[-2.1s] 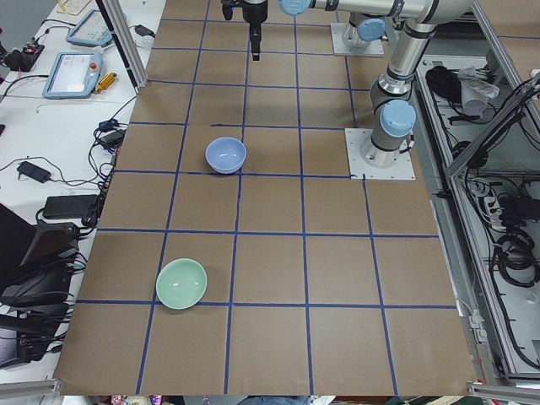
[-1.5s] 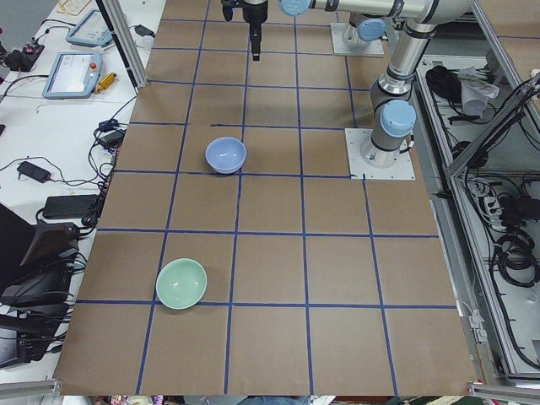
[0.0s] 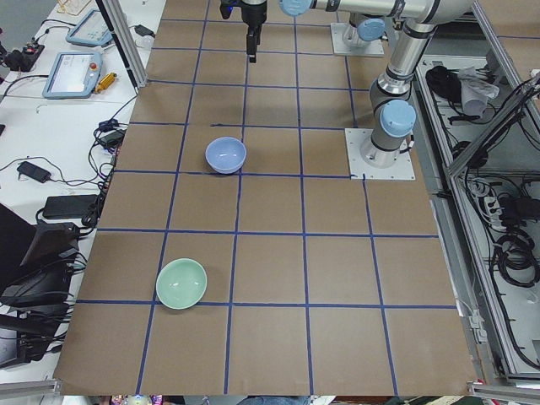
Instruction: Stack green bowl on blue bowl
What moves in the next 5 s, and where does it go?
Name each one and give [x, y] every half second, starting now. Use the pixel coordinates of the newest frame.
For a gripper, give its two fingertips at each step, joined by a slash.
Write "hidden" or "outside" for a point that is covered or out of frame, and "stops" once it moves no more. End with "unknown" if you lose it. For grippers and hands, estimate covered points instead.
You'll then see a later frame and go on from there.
robot's left gripper: [252, 66]/[257, 50] [244, 97]/[253, 79] [238, 143]/[251, 123] [229, 199]/[248, 180] [213, 241]/[238, 225] [201, 267]/[228, 254] [193, 278]/[221, 270] [196, 284]/[225, 280] [199, 286]/[227, 283] [201, 286]/[227, 284] [204, 286]/[223, 285]

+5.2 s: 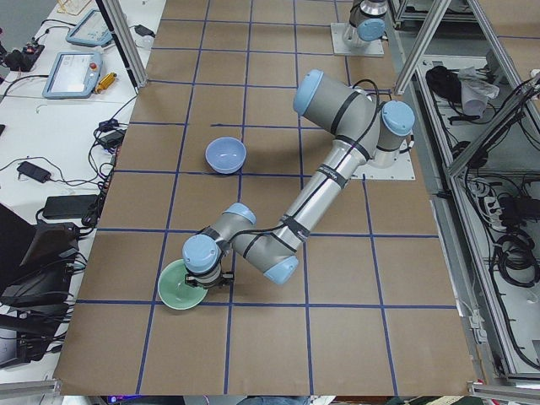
green bowl: [183, 284] [186, 285] [188, 286] [187, 285] [186, 285] [186, 263] [190, 220] [193, 177] [209, 145] [221, 138] [225, 142]
robot's left gripper: [206, 286]/[220, 285] [212, 285]/[214, 285] [212, 285]/[214, 285] [211, 285]/[213, 285] [211, 285]/[213, 285] [206, 279]/[207, 279] [198, 237]/[200, 237] [216, 183]/[217, 183] [232, 148]/[233, 148] [242, 142]/[244, 143] [246, 145]/[247, 146]

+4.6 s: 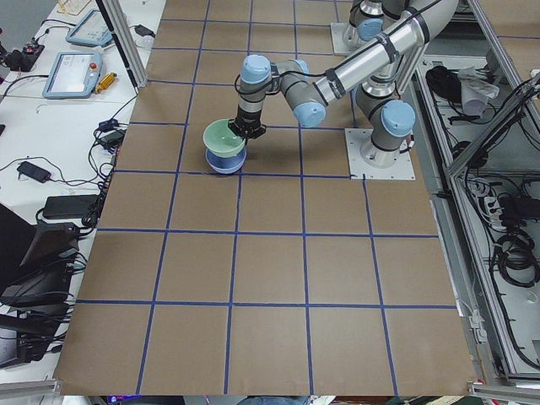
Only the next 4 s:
green bowl: [224, 138] [225, 144] [225, 150] stops
robot's left gripper: [244, 143]/[245, 144] [245, 146]/[246, 147] [241, 148]/[245, 148] [232, 142]/[254, 144] [231, 127]/[254, 123] [230, 101]/[252, 93] [240, 86]/[255, 73] [253, 73]/[260, 57] [260, 64]/[264, 48]

